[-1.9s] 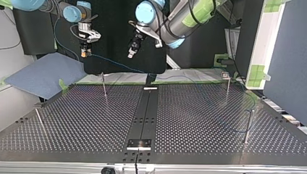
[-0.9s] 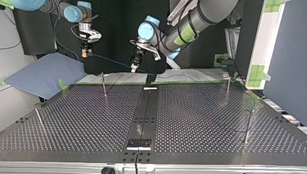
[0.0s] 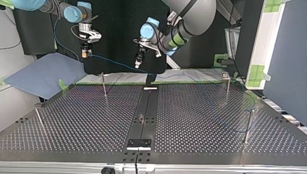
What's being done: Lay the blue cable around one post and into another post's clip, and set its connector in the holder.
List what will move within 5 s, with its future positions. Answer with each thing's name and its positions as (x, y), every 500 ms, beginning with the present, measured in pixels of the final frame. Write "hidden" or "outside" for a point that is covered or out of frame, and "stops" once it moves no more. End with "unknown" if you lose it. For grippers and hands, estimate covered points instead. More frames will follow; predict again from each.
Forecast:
robot's left gripper: (136, 65) (140, 62) (143, 57) (142, 66) (142, 71) (143, 72) (146, 76) (146, 76) (144, 75) stops

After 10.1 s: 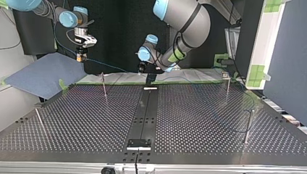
robot's left gripper: (139, 74) (139, 74) (141, 74) (142, 74) (144, 75) (143, 75) (142, 74) (137, 72) (132, 72) (129, 69) (125, 66)
robot's right gripper: (82, 59) (82, 58) (82, 58) (83, 58) (83, 58) (84, 58) (83, 58) (80, 58) (75, 59) (72, 61) (70, 63)

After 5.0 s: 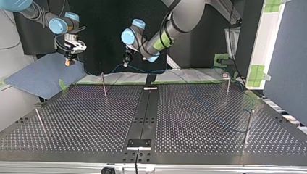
robot's left gripper: (125, 66) (122, 63) (119, 64) (120, 69) (121, 67) (123, 65) (119, 63) (119, 66) (122, 70) (123, 67) (122, 62)
robot's right gripper: (70, 63) (67, 64) (65, 65) (66, 66) (68, 65) (69, 63) (65, 63) (62, 64) (61, 63) (65, 60) (68, 57)

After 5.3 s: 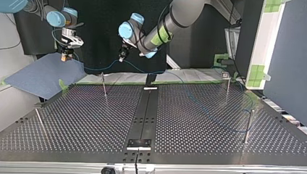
blue cable: (185, 87) (186, 87) (188, 87) (190, 87) (190, 88) (189, 89) (189, 90) (188, 91) (188, 91) stops
robot's left gripper: (121, 60) (116, 63) (117, 66) (124, 69) (125, 71) (124, 75) (124, 78) (126, 80) (126, 76) (125, 80) (126, 81)
robot's right gripper: (67, 59) (62, 62) (62, 62) (62, 62) (61, 63) (60, 64) (59, 66) (58, 67) (59, 67) (58, 68) (58, 70)

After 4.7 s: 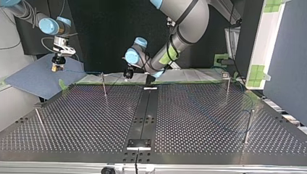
blue cable: (187, 92) (186, 93) (185, 93) (185, 94) (185, 94) (184, 94) (183, 95) (182, 96) (181, 96) (180, 96) (183, 94)
robot's left gripper: (126, 80) (125, 80) (125, 84) (123, 85) (123, 87) (124, 88) (125, 89) (128, 91) (128, 91) (129, 93) (130, 86)
robot's right gripper: (58, 69) (59, 70) (61, 72) (60, 74) (61, 75) (59, 78) (58, 81) (57, 82) (54, 85) stops

